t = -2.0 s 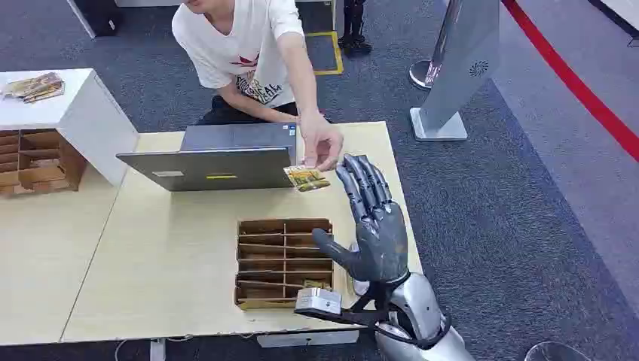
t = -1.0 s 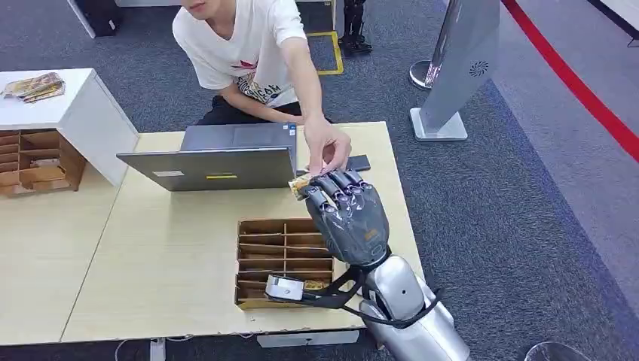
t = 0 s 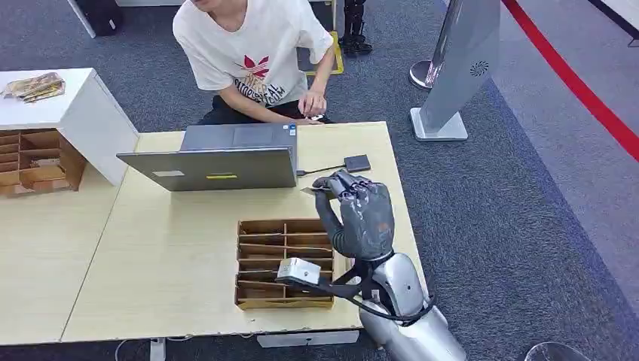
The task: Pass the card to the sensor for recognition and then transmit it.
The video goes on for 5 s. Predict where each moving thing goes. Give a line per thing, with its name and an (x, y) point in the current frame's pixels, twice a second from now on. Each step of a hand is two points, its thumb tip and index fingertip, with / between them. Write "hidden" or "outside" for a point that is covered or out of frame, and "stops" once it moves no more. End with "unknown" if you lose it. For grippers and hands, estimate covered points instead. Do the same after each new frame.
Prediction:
yellow printed card: (323, 189) (344, 214) (366, 238) (379, 254) (378, 257) (378, 261) stops
robot hand: (319, 192)/(316, 184) (346, 214)/(343, 206) (372, 235)/(371, 227) (387, 249)/(386, 240) (384, 252)/(381, 243) (381, 254)/(376, 245) (380, 254)/(376, 245) (380, 256)/(376, 249) stops
human hand on the right: (302, 110)/(307, 117) (309, 114)/(317, 120) (317, 119)/(328, 123) (321, 122)/(334, 125) (321, 122)/(334, 125) (321, 122)/(334, 125) (323, 122)/(335, 125) (323, 122)/(335, 125) (323, 123)/(334, 126) (321, 123)/(332, 126) (317, 123)/(328, 127)
human hand on the left: (316, 121)/(323, 125) (312, 121)/(318, 125) (309, 121)/(314, 125) (308, 121)/(311, 126) (308, 121)/(311, 126) (308, 121)/(311, 126) (290, 123)/(291, 130) (282, 124)/(280, 132) (281, 124)/(279, 133) (268, 125)/(266, 133) (235, 126)/(229, 135)

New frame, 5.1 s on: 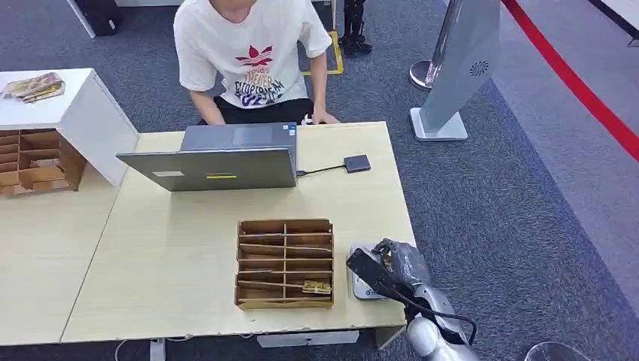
yellow printed card: (377, 262) (377, 262) (377, 262) (377, 262) (377, 262) (377, 262) (377, 262) (377, 262) (377, 262) (377, 257) (380, 235)
robot hand: (380, 257)/(374, 250) (380, 257)/(374, 250) (380, 257)/(374, 250) (380, 257)/(374, 250) (380, 257)/(374, 250) (380, 257)/(374, 250) (380, 257)/(374, 250) (379, 257)/(373, 250) (379, 257)/(373, 250) (379, 252)/(374, 244) (388, 229)/(385, 221)
human hand on the left: (229, 127)/(222, 136) (230, 127)/(223, 136) (219, 126)/(209, 135) (207, 125)/(196, 134) (201, 125)/(188, 134) stops

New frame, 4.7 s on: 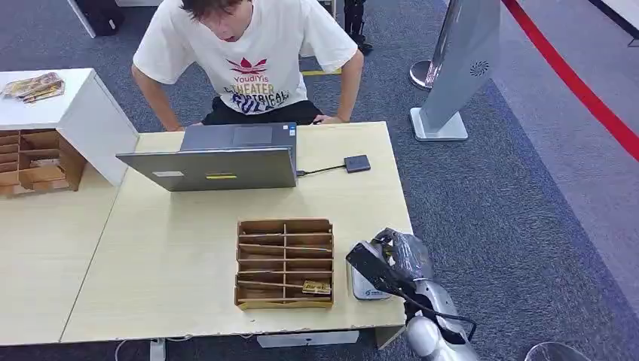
yellow printed card: (376, 254) (382, 221) (362, 180) (341, 138) (319, 127) (311, 126) (323, 139) stops
robot hand: (378, 248)/(374, 240) (394, 215)/(391, 208) (372, 173)/(369, 165) (349, 131)/(346, 122) (336, 131)/(335, 114) (323, 148)/(328, 111) (313, 191)/(328, 118) (315, 224)/(312, 203) (313, 237)/(310, 226) (309, 248)/(310, 218) (305, 259)/(310, 208)
human hand on the right: (313, 121)/(319, 126) (315, 121)/(321, 126) (304, 119)/(323, 125) (293, 117)/(326, 125) (296, 116)/(321, 125) (301, 117)/(317, 125) (307, 120)/(316, 125) stops

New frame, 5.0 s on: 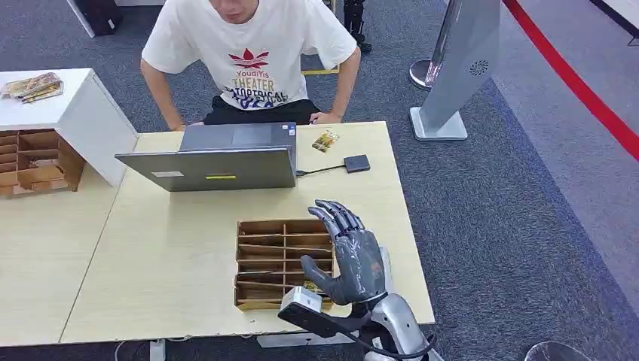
yellow printed card: (309, 249) (309, 249) (309, 249) (309, 249) (309, 249) (309, 249) (309, 250) (311, 248) (318, 241) (338, 228) (353, 216)
robot hand: (305, 259)/(310, 208) (306, 256)/(307, 218) (306, 255)/(304, 224) (306, 257)/(304, 227) (307, 258)/(304, 229) (307, 260)/(304, 235) (310, 258)/(307, 241) (312, 252)/(310, 244) (312, 242)/(310, 236) (338, 228)/(337, 221) (358, 217)/(359, 209)

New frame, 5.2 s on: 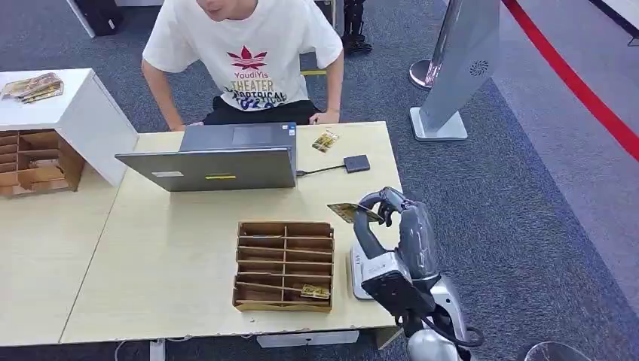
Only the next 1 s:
yellow printed card: (355, 213) (326, 153) (306, 119)
robot hand: (360, 214)/(361, 206) (326, 155)/(326, 146) (306, 120)/(306, 110)
human hand on the right: (310, 120)/(315, 124) (291, 95)/(294, 104) (281, 106)/(294, 114)

